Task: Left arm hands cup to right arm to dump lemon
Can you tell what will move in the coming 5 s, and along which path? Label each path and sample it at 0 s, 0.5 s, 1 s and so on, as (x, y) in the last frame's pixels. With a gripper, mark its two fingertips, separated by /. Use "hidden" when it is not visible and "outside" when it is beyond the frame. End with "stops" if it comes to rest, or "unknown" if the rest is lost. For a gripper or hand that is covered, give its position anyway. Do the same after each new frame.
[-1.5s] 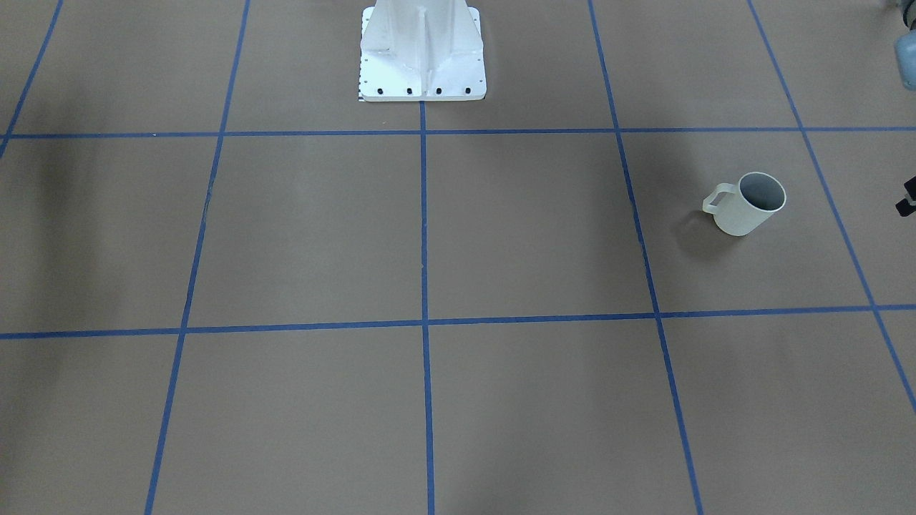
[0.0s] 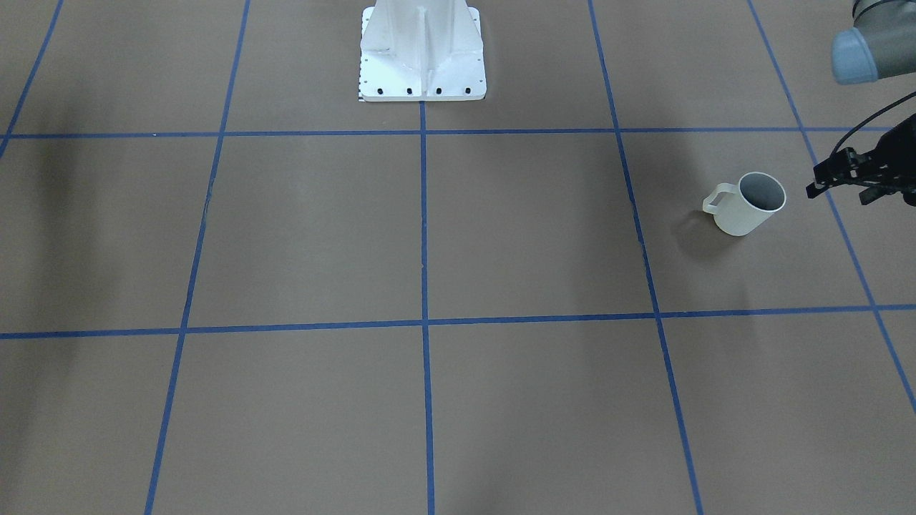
white mug: (747, 205) (747, 205) (747, 205) (747, 205) (747, 205) (744, 203) (741, 199) (712, 197) (634, 204) (557, 231) (480, 259)
robot's left gripper: (860, 201)/(811, 194) (831, 202)/(779, 189) (804, 201)/(758, 183) (796, 205)/(756, 185) (792, 207)/(755, 188) (778, 209)/(761, 200) (772, 204)/(770, 203) (756, 196)/(754, 196) (667, 196)/(665, 196) (567, 211)/(565, 212) (500, 232)/(498, 234)
robot's right gripper: outside outside outside outside outside outside outside (5, 228)/outside (88, 268)/(16, 284) (227, 269)/(162, 285) (345, 228)/(283, 246)

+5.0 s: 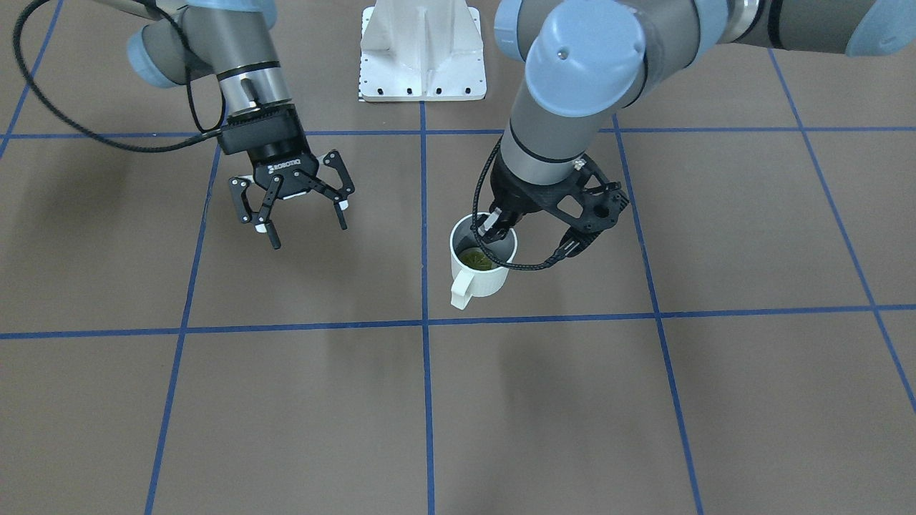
white mug: (481, 259) (439, 244) (397, 229) (374, 218) (370, 210) (366, 203) (363, 198) (362, 195) (361, 193) (336, 194) (276, 200)
yellow-green lemon: (479, 262) (438, 246) (396, 231) (373, 219) (369, 212) (364, 204) (362, 199) (361, 198) (361, 196) (361, 195) hidden
robot's left gripper: (500, 232)/(498, 234) (446, 228)/(445, 231) (403, 199)/(402, 201) (387, 185)/(386, 187) (383, 179)/(382, 181) (379, 171)/(377, 173) (377, 165)/(376, 167) (376, 161)/(375, 163) (375, 158)/(373, 161) (388, 134)/(361, 170) (428, 128)/(383, 174)
robot's right gripper: (344, 229)/(283, 247) (390, 199)/(330, 215) (405, 193)/(345, 205) (404, 193)/(343, 203) (401, 196)/(340, 206) (400, 197)/(339, 206) (398, 200)/(337, 209) (398, 201)/(337, 210) (395, 204)/(340, 212) (392, 204)/(337, 212) (332, 211)/(278, 224)

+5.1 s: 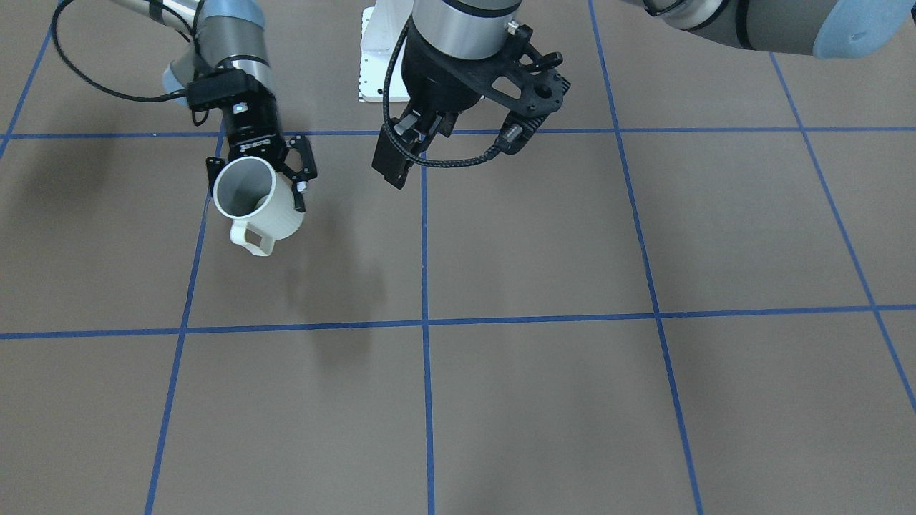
white mug: (259, 202) (95, 190) hidden hidden hidden hidden hidden hidden hidden hidden hidden
robot's left gripper: (440, 136)/(396, 182) (460, 155)/(417, 202) (466, 161)/(423, 207) (465, 161)/(422, 207) (464, 160)/(421, 206) (464, 160)/(421, 205) (468, 161)/(424, 207) (466, 153)/(421, 199) (472, 153)/(427, 201) (477, 153)/(433, 202) (485, 150)/(441, 198)
robot's right gripper: (294, 213)/(242, 227) (119, 203)/(71, 219) outside outside outside outside outside outside outside outside outside

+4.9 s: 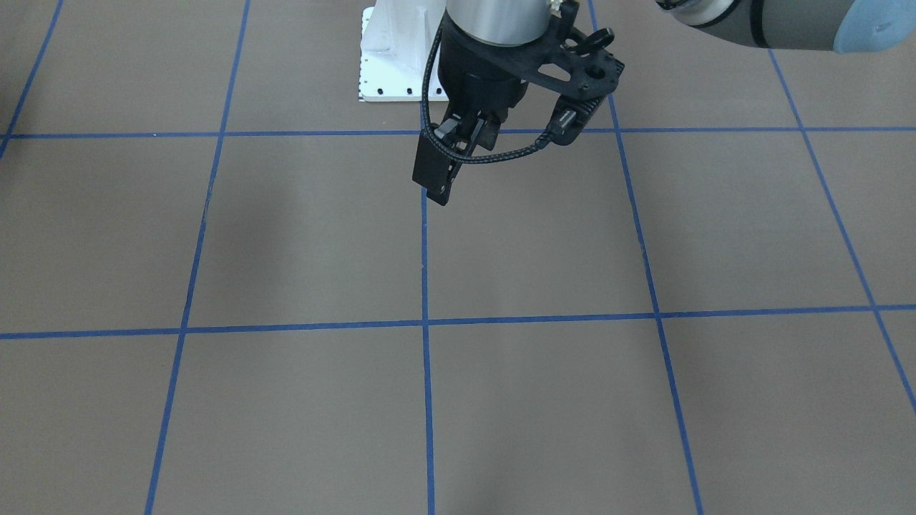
white mug: hidden hidden hidden hidden hidden (118, 265) (255, 273) (338, 254) (387, 236) (401, 219) (416, 201)
robot's left gripper: (482, 151)/(438, 199) (489, 149)/(443, 197) (490, 151)/(444, 199) (494, 158)/(446, 205) (500, 167)/(453, 214) (506, 174)/(459, 220) (521, 185)/(462, 221) (520, 196)/(456, 222) (500, 194)/(436, 212) (497, 187)/(440, 202) (484, 164)/(430, 178)
robot's right gripper: outside outside outside outside outside/(22, 250) (142, 260)/(133, 282) (296, 273)/(258, 297) (383, 266)/(336, 290) (439, 224)/(394, 248) (455, 198)/(411, 222) (456, 195)/(412, 218)

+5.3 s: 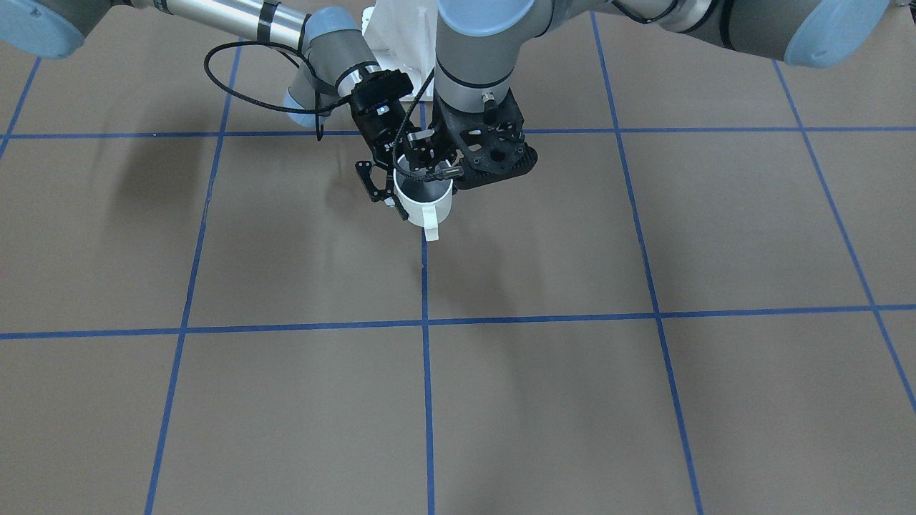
white mug: (424, 192) (423, 190) (423, 188) (423, 186) (421, 181) (418, 176) (432, 172) (522, 174) (613, 177) (699, 180) (736, 186)
robot's left gripper: (483, 162)/(431, 174) (476, 159)/(430, 170) (461, 161)/(438, 167) (454, 161)/(442, 164) (449, 161)/(444, 162) (446, 156)/(443, 156) (445, 148)/(442, 148) (502, 152)/(499, 152) (639, 159)/(637, 159) (735, 166)/(733, 166) (776, 182)/(773, 181)
robot's right gripper: (454, 195)/(410, 218) (453, 193)/(409, 216) (455, 192)/(410, 215) (456, 191)/(411, 214) (455, 189)/(411, 213) (454, 180)/(407, 205) (442, 185)/(397, 208) (422, 194)/(372, 218) (346, 235)/(289, 254) (335, 241)/(278, 264) (280, 295)/(219, 322)

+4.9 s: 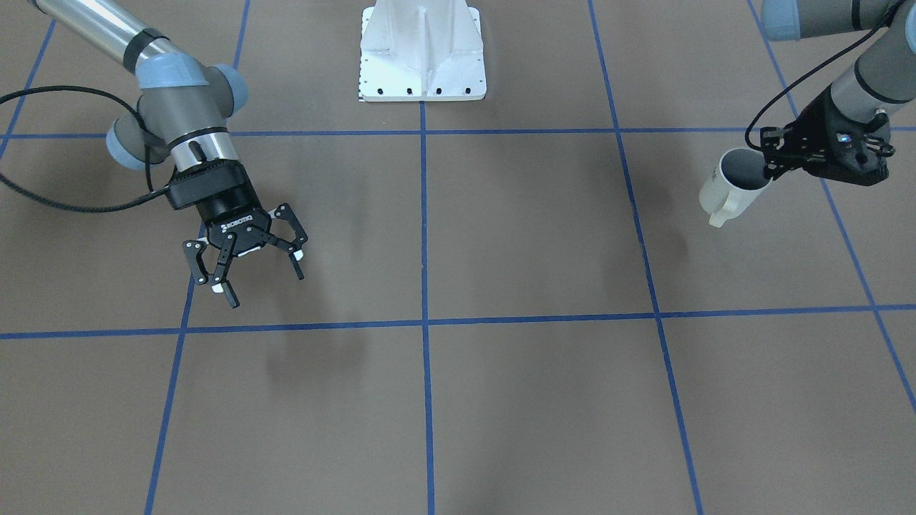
white mug: (734, 185) (741, 189) (749, 193) (754, 202) (755, 213) (757, 220) stops
robot's left gripper: (768, 175)/(765, 175) (780, 184)/(778, 184) (780, 184)/(778, 184) (788, 191)/(786, 191) (786, 204)/(784, 204) (803, 207)/(779, 206) (892, 212)/(838, 204) outside/(914, 211) outside outside outside
robot's right gripper: (301, 281)/(241, 307) (213, 306)/(152, 336) (164, 298)/(104, 328) (158, 298)/(98, 326) (158, 298)/(98, 326) (151, 296)/(92, 323) (75, 302)/(10, 324) outside outside outside outside

